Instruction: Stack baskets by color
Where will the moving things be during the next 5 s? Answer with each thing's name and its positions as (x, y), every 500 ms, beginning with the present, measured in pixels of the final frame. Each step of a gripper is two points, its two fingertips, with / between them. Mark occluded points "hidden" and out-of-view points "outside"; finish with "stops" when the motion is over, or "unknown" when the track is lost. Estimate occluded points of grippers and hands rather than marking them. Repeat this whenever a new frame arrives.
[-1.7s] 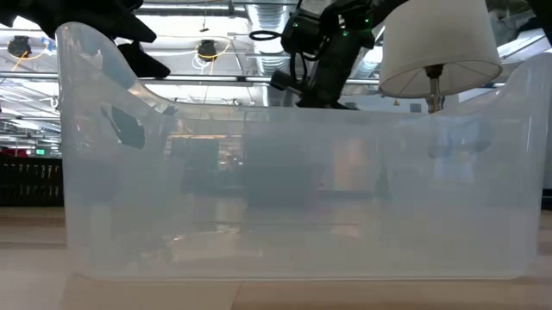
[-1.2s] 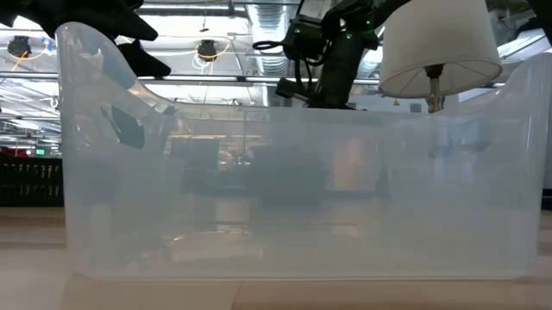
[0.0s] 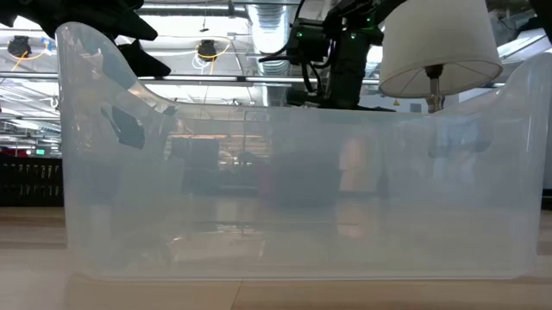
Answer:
black slotted basket: (45, 181) (45, 181) (45, 181) (45, 181) (45, 181) (45, 181) (45, 181) (47, 174) (82, 91) (144, 47) (164, 48)
robot's left gripper: (167, 70)/(154, 38) (166, 69)/(152, 36) (161, 75)/(146, 43) (117, 118)/(110, 96) (61, 140)/(51, 122) (37, 174)/(13, 171) (21, 185)/outside (13, 192)/(13, 192) (62, 92)/(62, 92) (102, 79)/(102, 79) (128, 79)/(128, 79)
robot's right gripper: (326, 156)/(328, 157) (317, 153)/(324, 155) (314, 152)/(330, 156) (301, 122)/(323, 130) (325, 34)/(337, 46) outside outside outside outside outside outside/(277, 15)

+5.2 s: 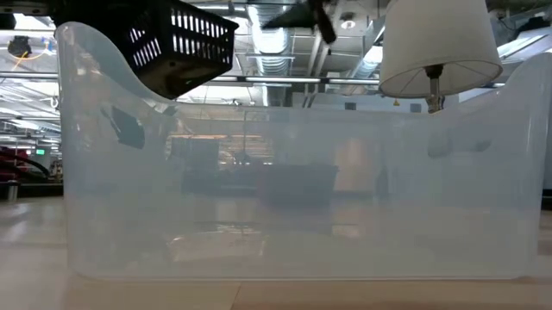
black slotted basket: (172, 48) (168, 51) (181, 63) (181, 66) (243, 104) (295, 118) (302, 150) (300, 168) (302, 171) (293, 177) (289, 181)
robot's left gripper: (132, 81)/(132, 81) (120, 83)/(120, 83) (120, 83)/(120, 83) (150, 71)/(122, 72) (148, 23)/(116, 16) outside outside outside outside outside (152, 5)/outside
robot's right gripper: (247, 4)/(263, 30) (204, 50)/(224, 69) (191, 92)/(208, 103) (196, 102)/(197, 102) (261, 118)/(261, 118) (305, 139)/(305, 140) (316, 149)/(316, 149) (313, 170)/(314, 171) (307, 166)/(319, 172) (287, 151)/(314, 165) (278, 117)/(304, 133)

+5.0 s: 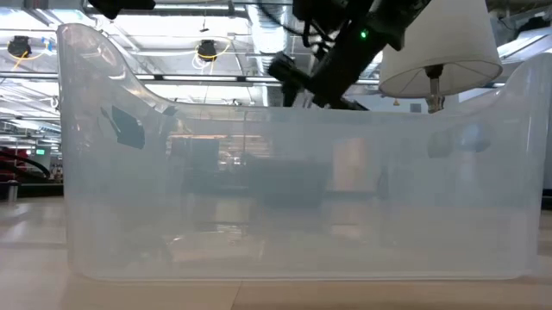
clear plastic basket: (302, 179) (302, 179) (302, 179) (302, 179) (302, 179) (302, 179) (302, 179) (302, 179) (302, 179) (303, 178) (373, 84)
robot's left gripper: (152, 5)/outside (153, 5)/outside (156, 8)/outside (157, 11)/outside (157, 12)/outside (155, 11)/outside (143, 44)/(128, 28) (150, 46)/(135, 30) stops
robot's right gripper: (278, 117)/(304, 133) (274, 132)/(279, 135) (274, 158)/(274, 158) (291, 170)/(291, 170) (305, 171)/(306, 171) (309, 165)/(309, 165) (298, 60)/(300, 61) (287, 49)/(286, 58) (289, 109)/(282, 120) (275, 159)/(272, 159) (302, 68)/(302, 68)

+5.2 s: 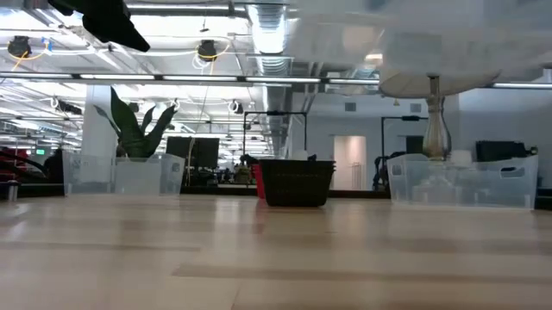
clear plastic basket: (418, 22) (435, 43) (442, 70) (448, 97) (453, 125) (450, 132) (453, 146) (455, 163) (455, 167) stops
robot's left gripper: (147, 48)/(131, 31) (151, 44)/(137, 25) (149, 45)/(134, 26) (153, 46)/(142, 29) (156, 50)/(148, 34) (156, 50)/(148, 34) (156, 50)/(147, 34) (153, 66)/(146, 53) (160, 114)/(157, 119) (164, 151)/(161, 160) (154, 181)/(150, 185)
robot's right gripper: (371, 9)/(371, 10) (411, 34)/(411, 34) (421, 90)/(421, 90) (430, 107)/(430, 107) (419, 116)/(419, 116) (414, 115)/(414, 115) (419, 135)/(418, 135) (421, 134)/(415, 135) (402, 96)/(398, 101) (415, 78)/(405, 86) (430, 64)/(417, 75)

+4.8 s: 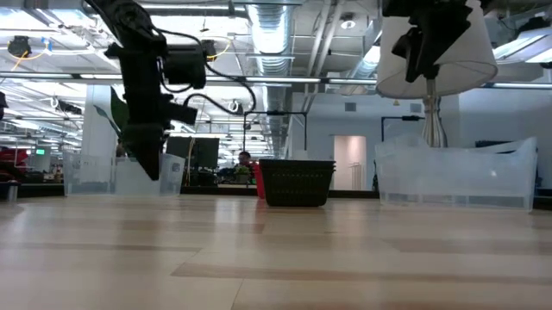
clear plastic basket: (122, 176) (116, 171) (107, 162) (106, 166) (108, 171) (110, 171) (179, 106) (303, 51) (447, 74) (466, 90) (462, 106)
robot's left gripper: (159, 169)/(155, 176) (139, 176)/(139, 176) (100, 142)/(100, 142) (92, 153)/(63, 146) (106, 96)/(55, 75) (151, 39)/(127, 24) (164, 37)/(160, 27) (153, 11)/(148, 0) (160, 23)/(157, 14) (163, 22)/(159, 13) (168, 29)/(165, 20)
robot's right gripper: (419, 73)/(408, 81) (421, 51)/(409, 61) (300, 15)/(305, 32) (231, 83)/(241, 96) (182, 106)/(203, 121) (173, 153)/(195, 159) (190, 93)/(190, 93) (364, 22)/(364, 22) (437, 59)/(437, 59) (448, 77)/(448, 77) (445, 83)/(445, 83)

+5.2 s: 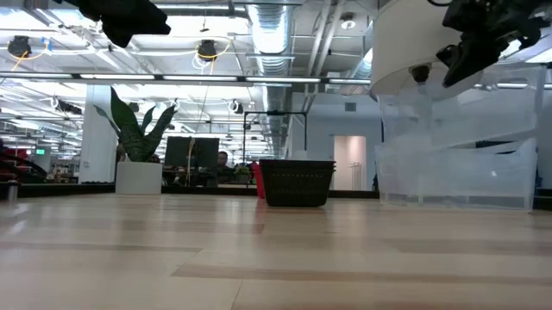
clear plastic basket: (455, 168) (461, 167) (452, 168) (453, 168) (460, 169) (464, 169) (464, 169) (460, 169) (449, 168) (442, 168) (442, 168)
clear plastic basket: (456, 183) (462, 183) (453, 183) (454, 183) (461, 183) (465, 183) (465, 183) (460, 183) (449, 182) (442, 181) (442, 181)
clear plastic basket: (461, 110) (466, 121) (455, 124) (455, 133) (460, 146) (464, 153) (464, 153) (460, 155) (449, 158) (442, 159) (442, 159)
robot's left gripper: (169, 30)/(165, 21) (168, 29)/(164, 21) (168, 29)/(164, 20) (168, 28)/(164, 19) (168, 28)/(164, 19) (168, 28)/(163, 19) (166, 28)/(159, 21) (165, 28)/(158, 20) (163, 29)/(155, 21) (167, 17)/(160, 8) (169, 12)/(167, 2)
robot's right gripper: (444, 86)/(444, 86) (442, 98)/(442, 98) (426, 88)/(426, 88) (431, 105)/(429, 106) (442, 117)/(438, 119) (449, 84)/(446, 87) (457, 96)/(457, 97) (425, 163)/(425, 163) (432, 175)/(432, 175) (428, 113)/(428, 113) outside

